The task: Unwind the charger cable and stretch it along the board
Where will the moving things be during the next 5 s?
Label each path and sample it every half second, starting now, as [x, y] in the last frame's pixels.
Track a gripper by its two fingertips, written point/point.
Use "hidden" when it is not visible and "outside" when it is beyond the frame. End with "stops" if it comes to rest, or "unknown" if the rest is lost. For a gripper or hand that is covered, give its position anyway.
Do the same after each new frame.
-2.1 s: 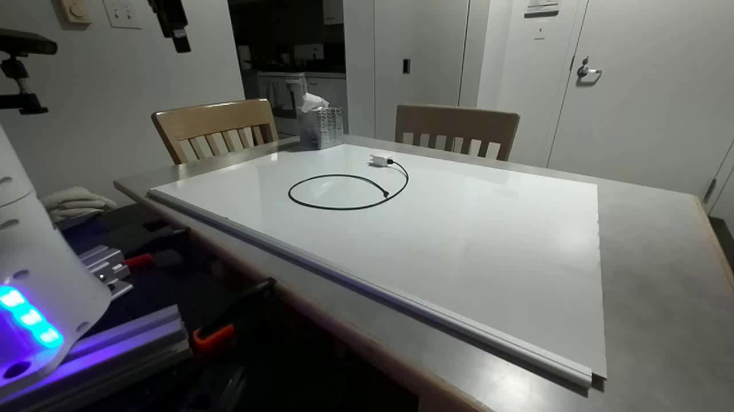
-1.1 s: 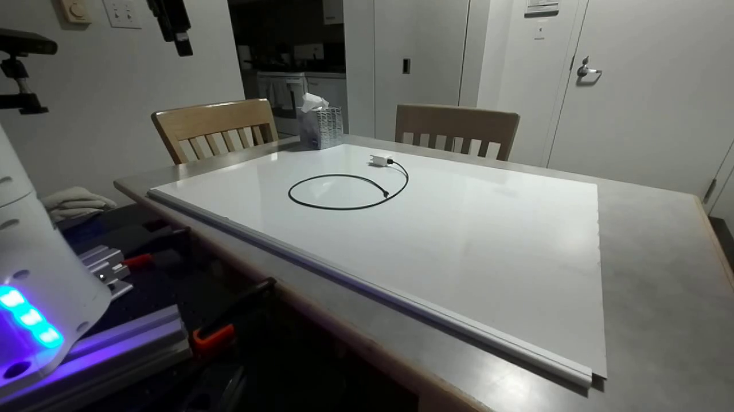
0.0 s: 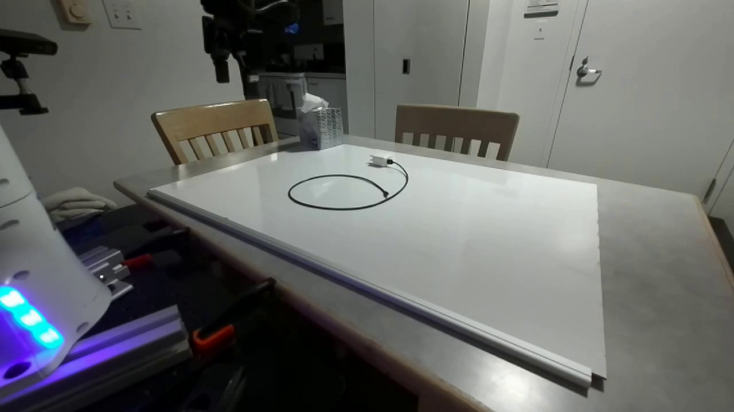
gripper: [254, 94]/[227, 82] [286, 106]/[261, 96] [300, 106]/[275, 96] [300, 105]/[275, 96] [317, 102]/[296, 92] [347, 108]/[328, 97] [351, 112]/[335, 101] [353, 108]/[347, 101] [367, 110]/[364, 104] [382, 118]/[380, 107] [382, 121]/[379, 109]

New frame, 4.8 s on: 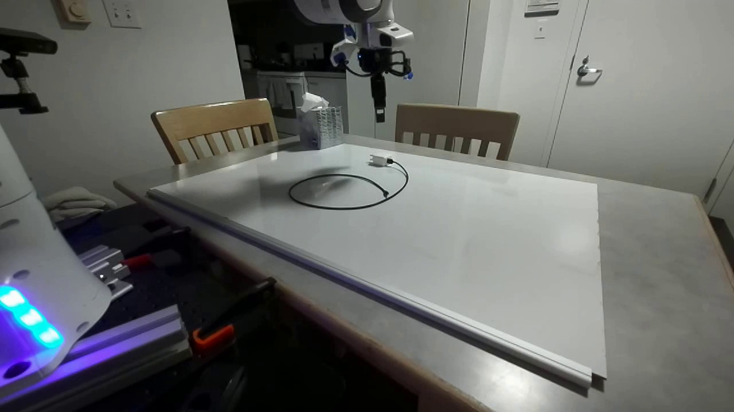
gripper: [382, 121]/[379, 109] [381, 123]/[379, 111] [378, 138]/[379, 123] [379, 145]/[385, 128] [372, 146]/[377, 131] [373, 152]/[378, 139] [371, 156]/[377, 144] [377, 160]/[384, 149] [375, 161]/[384, 151] [378, 161]/[388, 152] [383, 160]/[393, 151]

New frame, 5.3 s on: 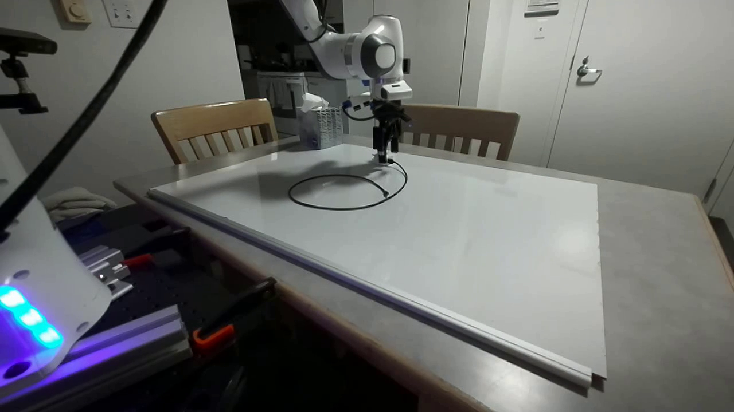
white charger brick: [380, 159] [380, 158] [383, 158] [387, 160] [392, 161] [393, 163] [393, 166] [397, 169] [409, 178] [411, 182] [420, 186]
black charger cable: [349, 188] [349, 188] [349, 188] [350, 189] [351, 191] [350, 192] [349, 195] [349, 197] [350, 202] stops
gripper: [384, 161]/[394, 151] [383, 160]/[393, 151] [384, 160]/[390, 154] [384, 160]/[390, 154] [391, 163]/[398, 157] [391, 171]/[400, 164] [389, 171]/[399, 164] [393, 172]/[403, 166] [404, 181]/[417, 172] [404, 187]/[419, 177] [408, 188]/[424, 179]

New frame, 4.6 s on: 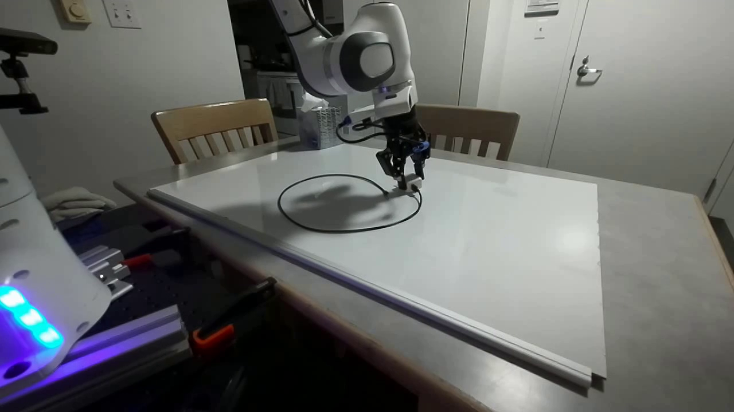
white charger brick: [411, 182] [423, 188] [434, 192] [440, 194] [446, 196] [452, 201] [457, 205] [464, 213] [470, 227] stops
gripper: [404, 187]/[419, 177] [412, 189]/[428, 180] [425, 196]/[445, 188] [425, 196]/[445, 188] [436, 202]/[460, 196] [441, 204]/[465, 199] [445, 207]/[471, 203] [452, 215]/[478, 214] [458, 226]/[482, 229] [447, 232]/[484, 239] [428, 223]/[469, 231]

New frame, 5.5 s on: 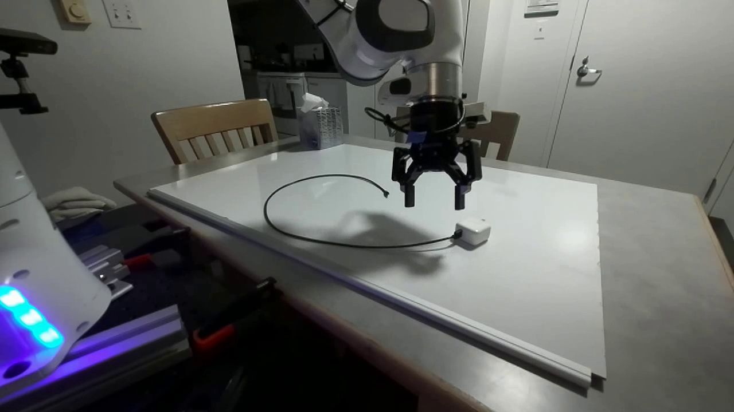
gripper: [412, 203]/[459, 204] [404, 184]/[450, 186] [403, 186]/[449, 187] [401, 177]/[445, 175] [406, 172]/[447, 168] [401, 161]/[440, 156] [376, 157]/[411, 154] [372, 161]/[408, 158] [373, 162]/[409, 159] [370, 172]/[405, 170] [367, 174]/[402, 171]

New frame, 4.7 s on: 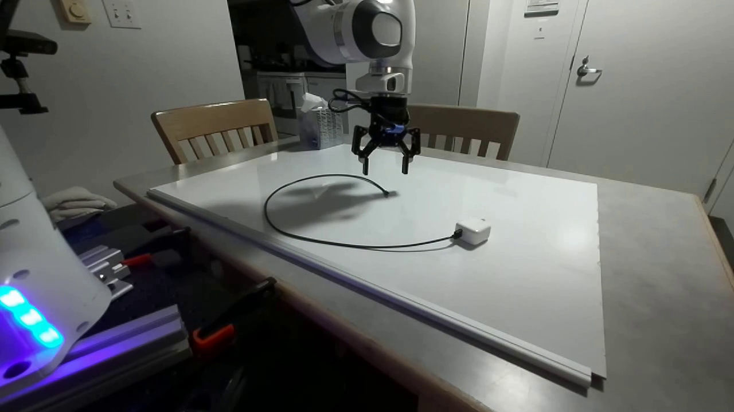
gripper: [369, 174]/[404, 172] [365, 176]/[399, 172] [357, 183]/[390, 179] [361, 190]/[396, 184] [369, 195]/[404, 186] [369, 195]/[404, 187] [369, 195]/[404, 188] [370, 195]/[398, 189] [375, 193]/[383, 192] [383, 190]/[385, 190] [390, 181]/[392, 180]

